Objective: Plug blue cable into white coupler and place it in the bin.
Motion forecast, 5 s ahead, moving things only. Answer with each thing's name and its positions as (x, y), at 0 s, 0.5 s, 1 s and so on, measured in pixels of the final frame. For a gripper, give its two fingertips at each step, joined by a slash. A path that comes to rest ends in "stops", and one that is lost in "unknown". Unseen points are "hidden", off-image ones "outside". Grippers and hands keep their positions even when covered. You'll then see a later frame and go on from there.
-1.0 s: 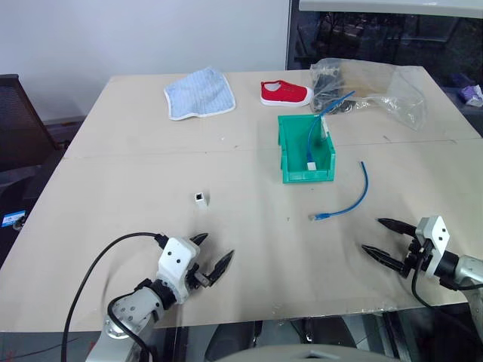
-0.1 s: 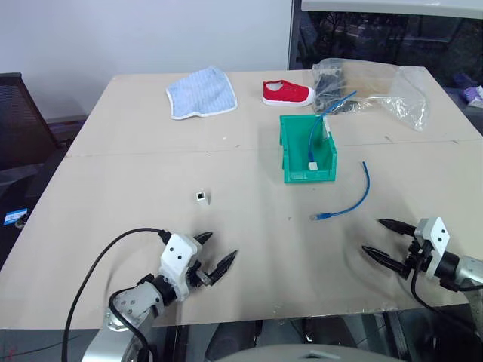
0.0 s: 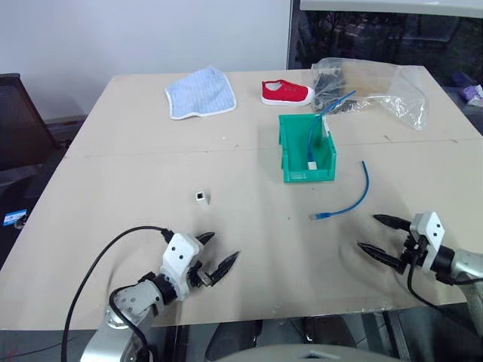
blue network cable: (351, 201) (356, 203) (353, 203) (315, 203) (314, 202) (314, 203) (321, 196) (329, 189) (337, 183) (345, 180) (352, 177)
left gripper: (215, 232)/(240, 251) (230, 224)/(247, 251) (241, 217)/(252, 250) (243, 201)/(253, 232) (270, 201)/(275, 229) (273, 213)/(275, 217) (280, 210)/(283, 218) (286, 207)/(291, 219) (287, 198)/(297, 219) (242, 196)/(259, 208) (196, 194)/(221, 198)
right gripper: (373, 216)/(357, 242) (341, 213)/(334, 228) (310, 208)/(310, 215) (276, 210)/(275, 218) (325, 207)/(314, 239) (341, 207)/(324, 235) (327, 203)/(314, 222) (312, 199)/(305, 210) (303, 194)/(300, 198) (310, 191)/(306, 196) (316, 188)/(312, 193)

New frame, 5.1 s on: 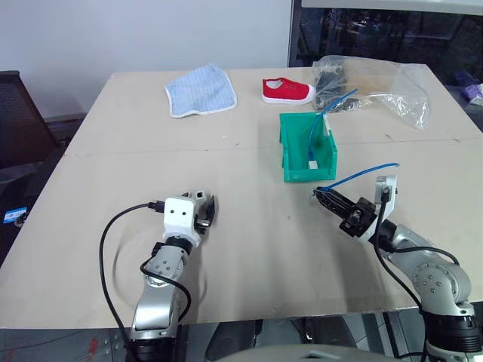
blue network cable: (354, 176) (343, 155) (332, 134) (334, 141) (335, 148) (327, 144) (321, 140) (314, 141) (294, 145) (291, 144) (297, 136)
small white coupler: (201, 199) (236, 184) (272, 170) (275, 172) (275, 174) (276, 177) (277, 180) (275, 184) (268, 194) (265, 193) (268, 182)
left gripper: (187, 193)/(214, 195) (231, 180)/(243, 183) (270, 167)/(279, 171) (274, 167)/(283, 175) (274, 168)/(283, 176) (274, 171)/(282, 180) (274, 174)/(282, 183) (272, 180)/(280, 188) (266, 190)/(273, 196) (262, 186)/(273, 196) (251, 167)/(277, 189)
right gripper: (317, 188)/(313, 192) (299, 173)/(295, 178) (281, 158)/(277, 164) (281, 159)/(277, 166) (282, 163)/(278, 169) (282, 166)/(277, 172) (282, 168)/(277, 174) (280, 174)/(275, 180) (271, 183)/(267, 189) (268, 183)/(264, 189) (270, 170)/(266, 177)

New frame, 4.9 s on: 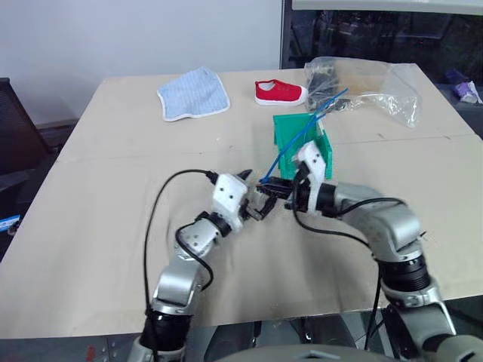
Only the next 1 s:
blue network cable: (289, 146) (330, 93) (318, 116)
small white coupler: (259, 191) (304, 145) (293, 150)
left gripper: (252, 170)/(277, 194) (248, 155)/(278, 170) (248, 157)/(278, 172)
right gripper: (261, 180)/(257, 187) (306, 131)/(303, 136) (329, 90)/(335, 100)

